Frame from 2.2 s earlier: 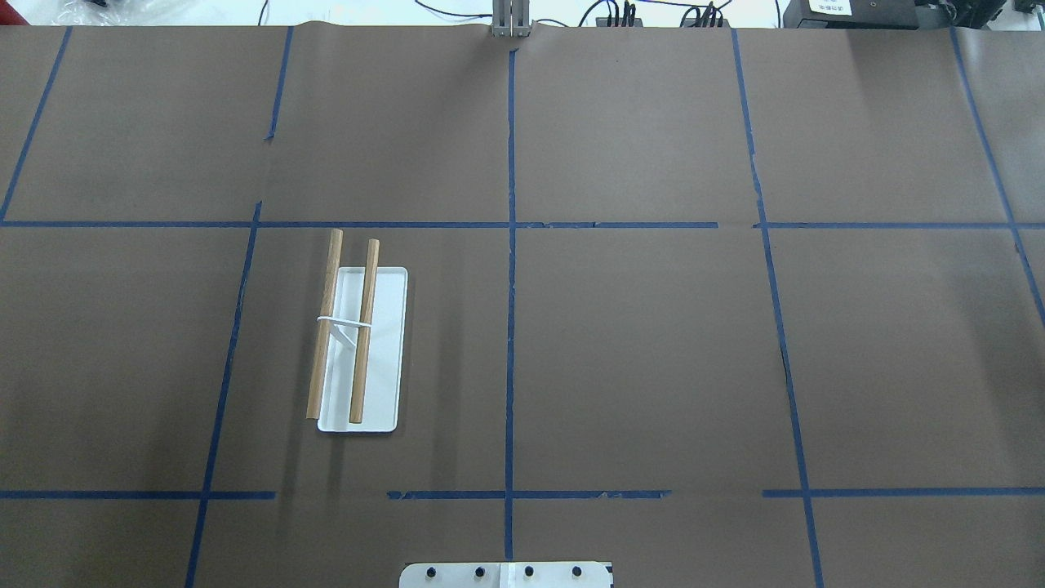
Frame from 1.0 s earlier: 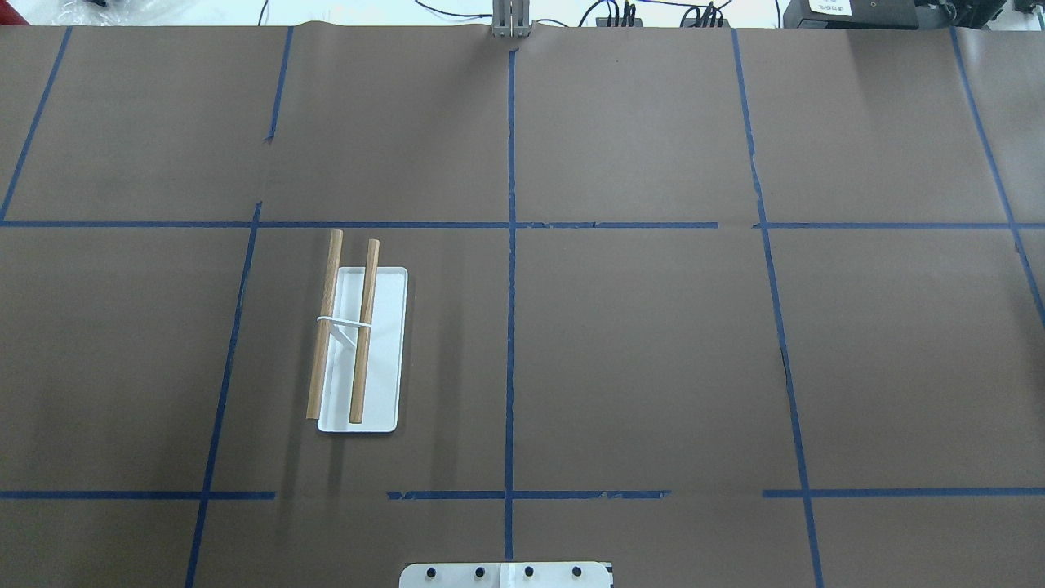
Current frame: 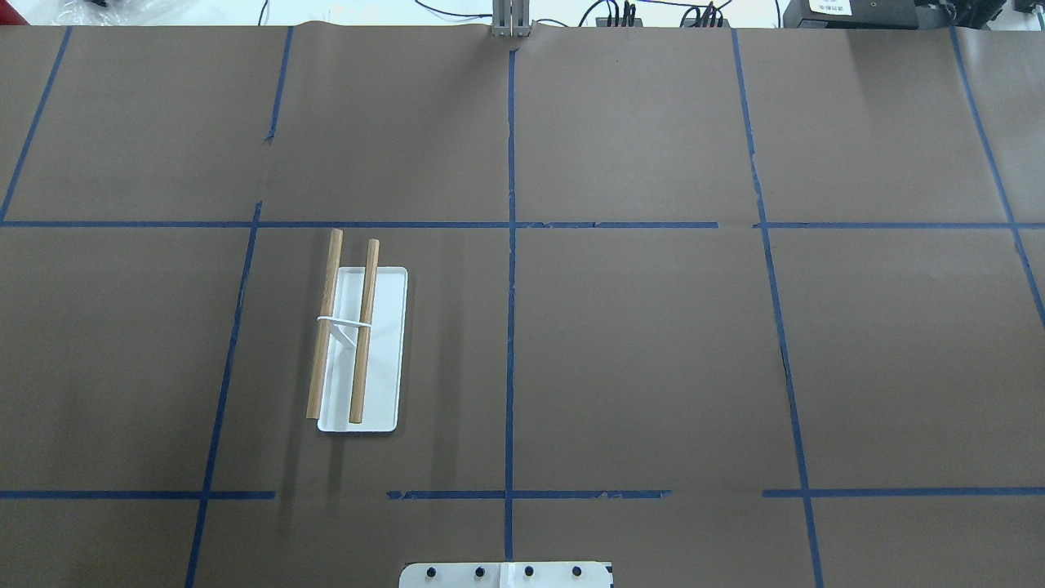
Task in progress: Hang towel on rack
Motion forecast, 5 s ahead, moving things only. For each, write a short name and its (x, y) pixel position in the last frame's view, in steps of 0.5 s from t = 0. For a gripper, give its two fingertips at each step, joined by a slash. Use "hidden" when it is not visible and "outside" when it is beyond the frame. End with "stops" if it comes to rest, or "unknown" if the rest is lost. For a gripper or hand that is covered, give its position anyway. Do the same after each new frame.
purple towel: hidden hidden hidden hidden hidden hidden hidden hidden hidden (852, 61) (681, 120)
robot's left gripper: outside outside outside outside outside outside outside outside outside outside outside/(36, 64)
robot's right gripper: outside outside outside outside outside outside outside outside outside (862, 15)/(869, 15) (685, 66)/(692, 66)

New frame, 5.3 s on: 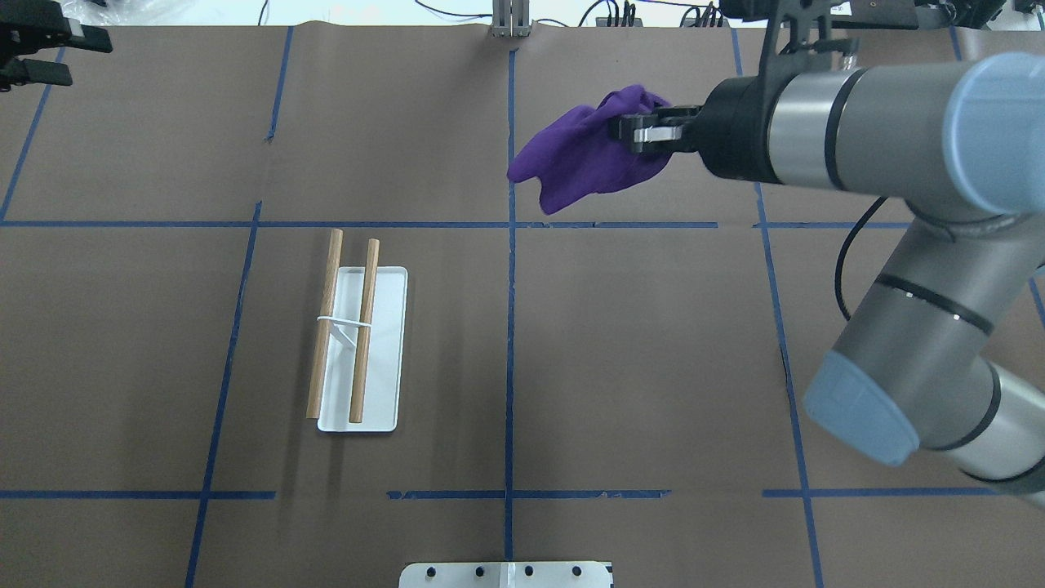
purple towel: (593, 150) (503, 231) (464, 254) (461, 247) (462, 244) (463, 241) (464, 239) (463, 242) (451, 261) (425, 272) (456, 278)
robot's left gripper: (73, 74)/(112, 45) (259, 117)/(298, 81) (339, 154)/(377, 101) (392, 179)/(433, 120) (407, 212)/(453, 157) (420, 222)/(467, 167) (432, 225)/(476, 176) (456, 210)/(464, 202) (458, 212)/(460, 210) stops
robot's right gripper: (612, 131)/(619, 130) (492, 247)/(500, 244) (471, 251)/(479, 247) (473, 240)/(481, 237) (474, 239)/(482, 235) (475, 234)/(484, 231) (477, 233)/(485, 230) (477, 232)/(485, 229) (469, 233)/(496, 223) (460, 248)/(535, 219) (538, 271)/(609, 237)

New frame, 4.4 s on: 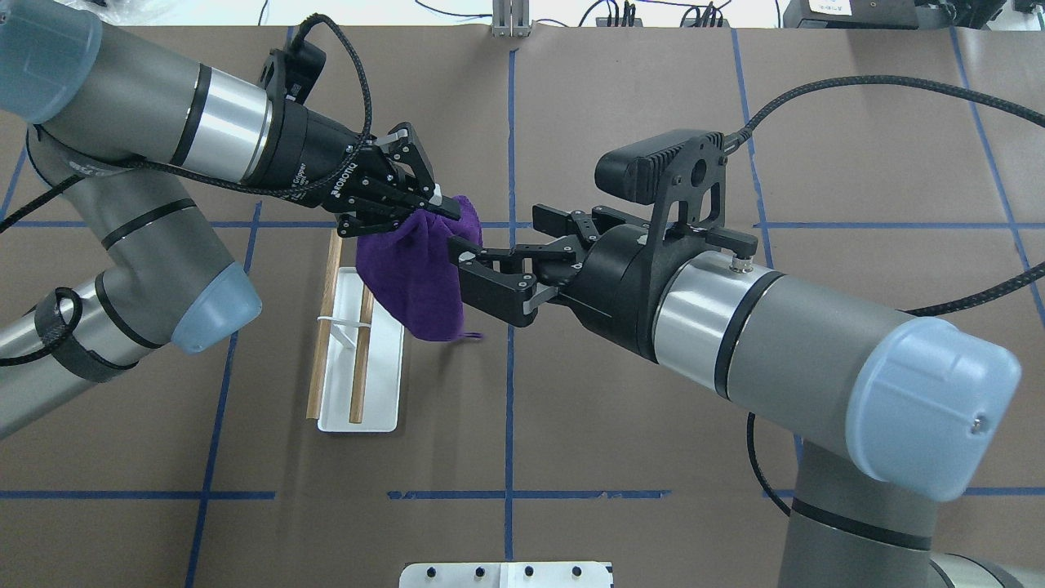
purple towel: (420, 271) (454, 279) (468, 276) (505, 281) (531, 344) (520, 371) (468, 370) (390, 353) (343, 315) (328, 309) (358, 319)
robot's left gripper: (457, 216)/(459, 214) (458, 216)/(460, 213) (469, 207)/(471, 205) (523, 223)/(525, 220) (566, 297)/(568, 295) (509, 310)/(512, 309) (423, 306)/(425, 305) (322, 289)/(325, 288) (240, 264)/(243, 263) (214, 269)/(216, 268) (195, 284)/(224, 275)
robot's right gripper: (460, 245)/(527, 219) (514, 265)/(587, 233) (719, 257)/(782, 221) (957, 210)/(1022, 167) outside outside outside outside outside outside outside

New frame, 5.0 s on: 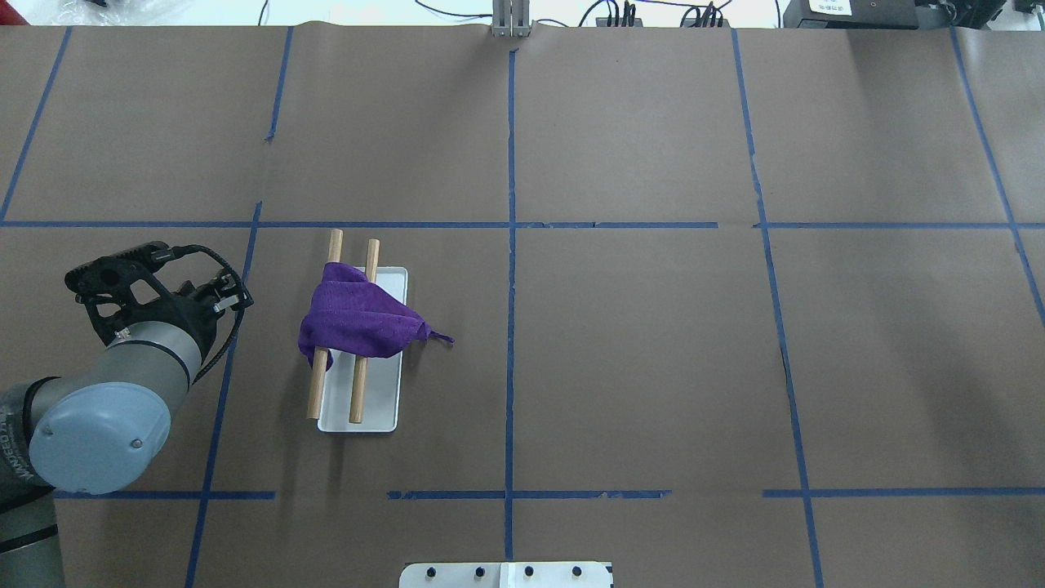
robot's left gripper: (195, 284)/(224, 275) (155, 282)/(229, 271) (78, 212)/(160, 221) outside/(57, 179) outside outside outside outside outside stops

